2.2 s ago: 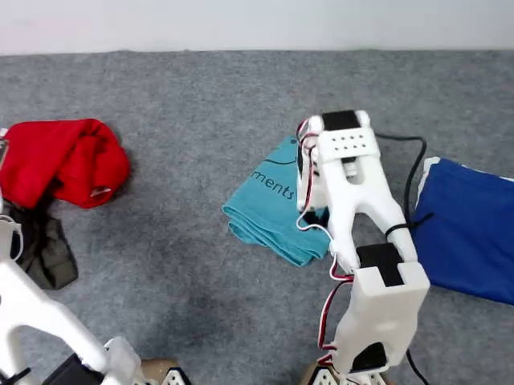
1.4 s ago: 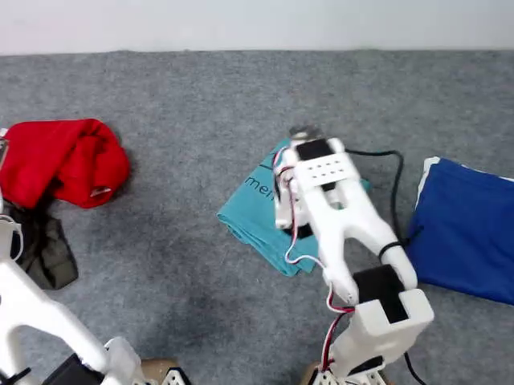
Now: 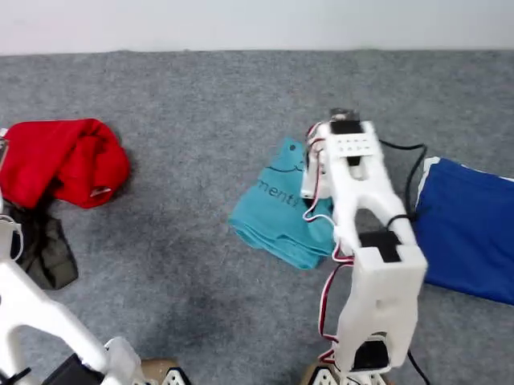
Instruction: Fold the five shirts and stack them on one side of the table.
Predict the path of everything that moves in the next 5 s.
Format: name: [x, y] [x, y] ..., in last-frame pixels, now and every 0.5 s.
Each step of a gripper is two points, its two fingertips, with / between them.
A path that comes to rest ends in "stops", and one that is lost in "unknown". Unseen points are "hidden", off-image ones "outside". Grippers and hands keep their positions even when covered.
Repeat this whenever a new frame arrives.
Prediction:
teal folded shirt: [304, 205] [375, 210] [440, 208] [456, 217] [459, 218] stops
dark olive printed shirt: [28, 244] [28, 244] [28, 244] [28, 244] [28, 244] [28, 244] [28, 244] [29, 244] [35, 241] [71, 235] [137, 236]
left gripper: [6, 249]/[2, 245] [6, 249]/[2, 245] [10, 250]/[3, 247] [34, 249]/[24, 245] [34, 249]/[24, 245] [36, 250]/[25, 245] [45, 254]/[32, 242] [66, 266]/[46, 238] [74, 259]/[61, 242] [120, 218]/[115, 213] [199, 211]/[194, 207]
right gripper: [316, 210]/[324, 213] [384, 204]/[391, 206] [458, 201]/[464, 205] [496, 217]/[503, 221] [487, 218]/[496, 224] [500, 228]/[507, 237] [472, 247]/[481, 256] [410, 276]/[425, 282] [402, 286]/[415, 292] [399, 291]/[411, 296] [398, 294]/[410, 298]

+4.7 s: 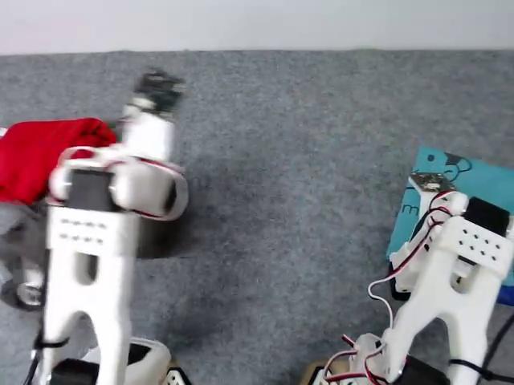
dark olive printed shirt: [92, 233] [167, 239] [194, 242] [193, 242] [193, 242] [204, 228] [223, 205] [241, 181] [209, 188] [164, 202] [137, 212]
left gripper: [151, 197]/[145, 192] [231, 221]/[226, 217] [257, 233]/[243, 222] [286, 261]/[276, 239] [322, 282]/[319, 259] [310, 248]/[306, 231] [276, 188]/[271, 176] [241, 128]/[235, 122] [162, 140]/[157, 135] [72, 170]/[67, 165] [16, 189]/[12, 184]
right gripper: [398, 294]/[410, 298] [398, 294]/[410, 298] [398, 294]/[410, 298] [402, 295]/[413, 300] [404, 297]/[415, 302] [399, 297]/[411, 302] [392, 299]/[404, 302] [385, 300]/[397, 303] [332, 283]/[345, 280] [267, 263]/[282, 251] [231, 248]/[246, 232]

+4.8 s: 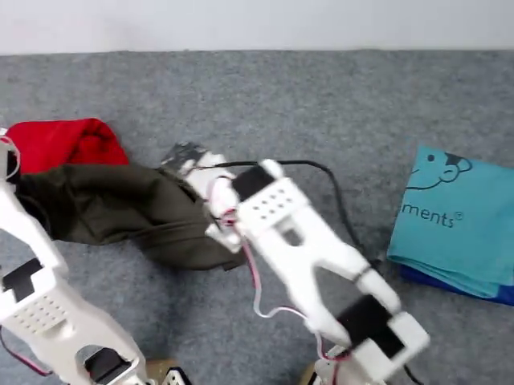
dark olive printed shirt: [137, 211] [138, 214] [138, 215] [140, 213] [149, 201] [158, 190] [168, 183] [188, 190] [207, 197] [210, 198] [210, 199]
left gripper: [18, 188]/[14, 183] [14, 190]/[10, 186] [11, 192]/[7, 187] [9, 193]/[5, 188] [9, 193]/[5, 189] [8, 194]/[4, 189] [12, 197]/[8, 192] [31, 208]/[27, 203] [51, 219]/[47, 214] [57, 221]/[53, 217] [60, 221]/[57, 217]
right gripper: [229, 250]/[244, 234] [234, 245]/[248, 230] [225, 238]/[235, 228] [222, 226]/[229, 220] [258, 193]/[264, 188] [294, 160]/[299, 155] [324, 134]/[329, 129] [327, 141]/[337, 132] [330, 147]/[345, 134] [289, 189]/[306, 176] [237, 240]/[254, 228]

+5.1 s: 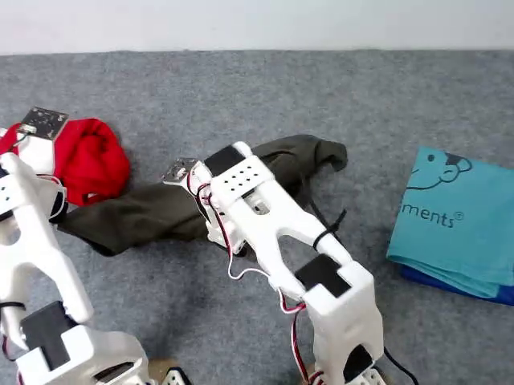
dark olive printed shirt: [210, 199] [210, 199] [213, 198] [226, 194] [246, 196] [252, 205] [257, 213] [253, 221] stops
left gripper: [61, 221]/[58, 217] [61, 224]/[58, 219] [62, 227]/[59, 222] [71, 235]/[68, 230] [105, 244]/[101, 239] [131, 258]/[127, 253] [157, 271]/[153, 266] [166, 290]/[161, 277] [163, 289]/[150, 270] [165, 287]/[148, 267] [164, 283]/[155, 274]
right gripper: [226, 250]/[244, 238] [233, 251]/[244, 243] [251, 240]/[257, 235] [317, 198]/[322, 193] [370, 203]/[375, 198] [370, 213]/[375, 208] [369, 223]/[374, 218] stops

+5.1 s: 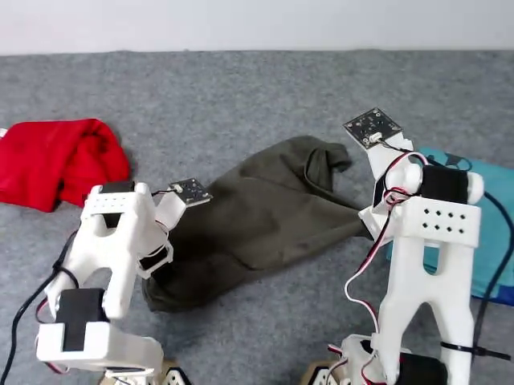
dark olive printed shirt: [251, 223] [244, 198] [233, 177] [216, 163] [197, 186] [193, 209] [211, 219] [228, 210] [231, 182] [233, 203] [236, 226]
left gripper: [163, 282]/[157, 276] [129, 222]/[123, 216] [83, 161]/[77, 156] [19, 97]/[14, 94] outside outside [43, 104]/[36, 101] [94, 95]/[88, 91] [104, 57]/[98, 53] [120, 107]/[114, 103] [134, 179]/[128, 174]
right gripper: [369, 227]/[373, 222] [373, 199]/[378, 195] [391, 158]/[398, 153] [430, 94]/[438, 90] [465, 116]/[475, 114] [459, 147]/[469, 144] [395, 175]/[402, 170] [367, 137]/[374, 133] [362, 76]/[369, 71] [359, 121]/[365, 116] [356, 180]/[361, 175]

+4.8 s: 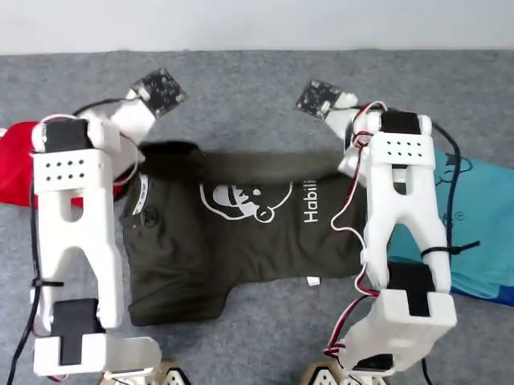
dark olive printed shirt: [236, 225] [237, 229] [238, 233] stops
left gripper: [133, 159]/[127, 154] [135, 210]/[130, 205] [138, 261]/[133, 255] [135, 284]/[131, 273] [139, 289]/[134, 274] [152, 276]/[147, 259] [175, 280]/[171, 266] [189, 281]/[188, 274] [188, 280]/[186, 273] [202, 300]/[201, 288] [204, 302]/[203, 289]
right gripper: [355, 167]/[361, 162] [356, 200]/[361, 194] [358, 232]/[362, 226] [361, 241]/[366, 230] [360, 239]/[367, 225] [351, 232]/[360, 219] [353, 228]/[364, 216] [365, 229]/[374, 218] stops

